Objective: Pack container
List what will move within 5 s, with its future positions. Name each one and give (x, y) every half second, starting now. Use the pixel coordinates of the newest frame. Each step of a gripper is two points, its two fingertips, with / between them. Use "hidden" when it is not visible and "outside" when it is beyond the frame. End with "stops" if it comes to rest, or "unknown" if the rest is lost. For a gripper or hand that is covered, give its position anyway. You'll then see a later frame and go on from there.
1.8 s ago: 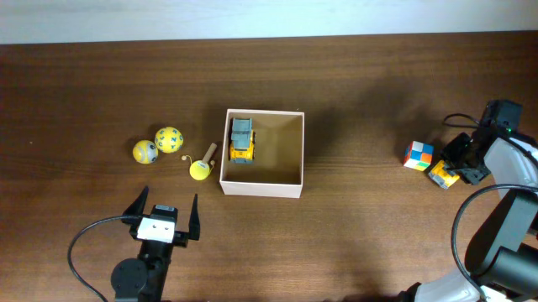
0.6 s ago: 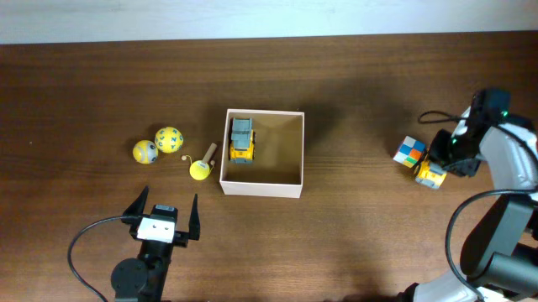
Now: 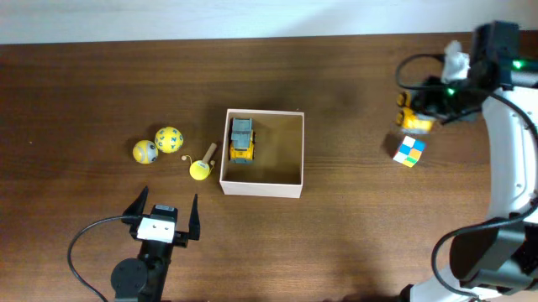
yellow and grey toy mixer truck: (416, 112) (326, 97) (288, 109) (284, 122) (283, 131) (286, 133) (287, 136) (287, 136) (287, 137) (283, 144) (278, 154)
robot's right gripper: (406, 103)/(421, 106) (317, 98)/(331, 96) (282, 110)/(298, 110) (271, 126)/(285, 128) (275, 127)/(290, 129) (278, 134)/(291, 136) (278, 133)/(293, 135) (279, 134)/(293, 136) (278, 134)/(294, 136) (275, 134)/(297, 137) (273, 127)/(287, 128)

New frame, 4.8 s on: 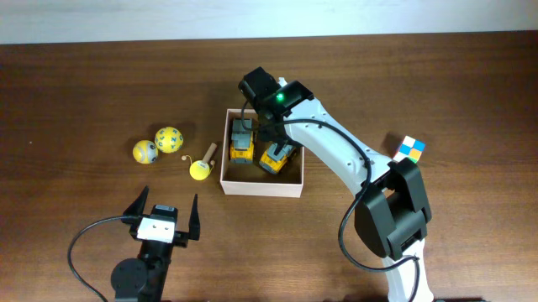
yellow and grey toy mixer truck: (278, 154) (278, 154) (278, 154) (279, 154) (281, 154) (293, 154) (299, 156) stops
open pale pink cardboard box: (262, 153) (262, 153) (262, 153) (262, 153) (262, 153) (270, 153) (274, 153) stops
yellow and grey toy dump truck: (242, 140) (242, 140) (242, 140) (242, 140) (242, 140) (249, 140) (253, 140) stops
robot's right gripper: (274, 132)/(295, 135) (270, 125)/(270, 125) (255, 136)/(257, 136) (259, 148)/(261, 148) (264, 153)/(266, 153) (279, 144)/(281, 144) (286, 144)/(287, 144) (288, 161)/(289, 161) (293, 169)/(293, 169) (296, 178)/(296, 178) (294, 171)/(294, 171)

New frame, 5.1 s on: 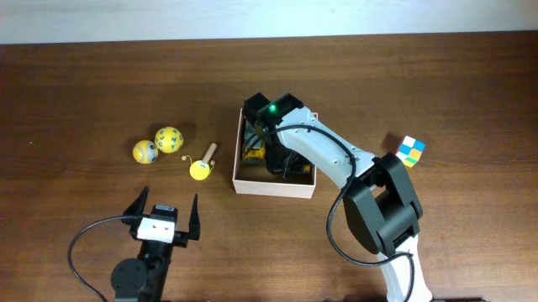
yellow and grey toy mixer truck: (299, 154) (300, 148) (301, 143) hidden (302, 142) stops
robot's right gripper: (295, 169)/(295, 169) (299, 163)/(299, 163) (301, 159)/(301, 159) (289, 164)/(289, 164) (286, 142)/(287, 142) (290, 138)/(291, 138) (290, 141)/(290, 140) (284, 124)/(288, 123) (347, 95)/(378, 98) (436, 123)/(476, 138) (412, 151)/(441, 169)

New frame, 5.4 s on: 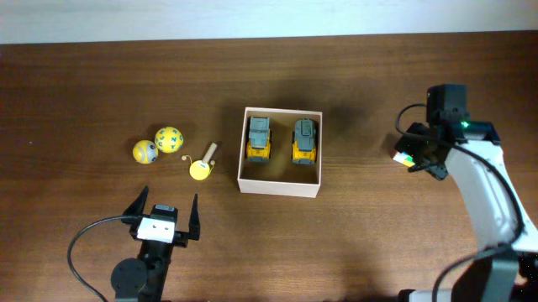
robot's right gripper: (406, 147)/(431, 165) (398, 141)/(424, 154) (396, 138)/(423, 150) (392, 144)/(419, 155) (395, 145)/(421, 156) (406, 147)/(432, 160) (409, 148)/(429, 158) (401, 141)/(420, 150) (399, 140)/(419, 146) (394, 143)/(418, 149) (395, 143)/(418, 147)

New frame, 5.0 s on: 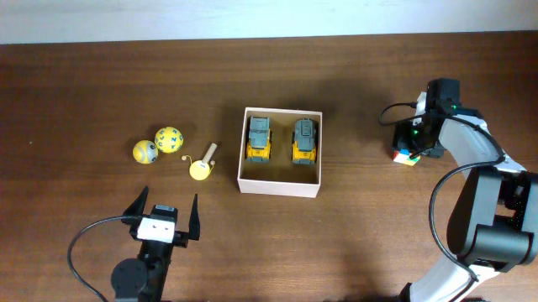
multicoloured puzzle cube: (407, 152) (407, 152) (406, 152) (405, 147) (385, 107) (352, 109) (315, 122) (279, 135) (278, 132) (284, 129) (283, 130)
robot's right gripper: (395, 143)/(418, 147) (395, 143)/(418, 147) (397, 148)/(413, 150) (397, 143)/(412, 146) (379, 100)/(395, 103) (298, 110)/(312, 109) (263, 136)/(281, 132) (270, 133)/(287, 132) (273, 127)/(290, 129) (279, 124)/(296, 125) (279, 126)/(296, 127)

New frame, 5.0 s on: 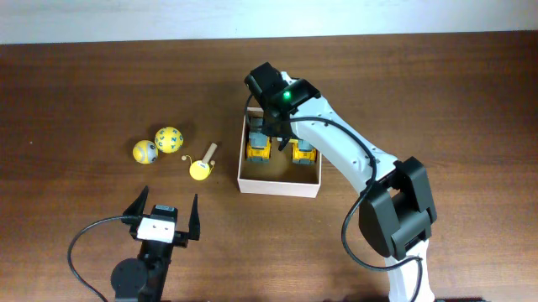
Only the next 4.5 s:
robot's left gripper: (150, 186)/(195, 194) (150, 186)/(195, 194) (150, 186)/(195, 194) (150, 186)/(195, 194) (150, 186)/(195, 194) (150, 186)/(195, 194) (158, 186)/(201, 196) (149, 171)/(198, 187) (158, 137)/(201, 150) (155, 128)/(196, 137)
robot's right gripper: (279, 126)/(296, 127) (275, 125)/(292, 126) (272, 125)/(294, 126) (273, 133)/(298, 133) (340, 71)/(387, 84) (421, 73)/(465, 96) (425, 73)/(470, 98) stops

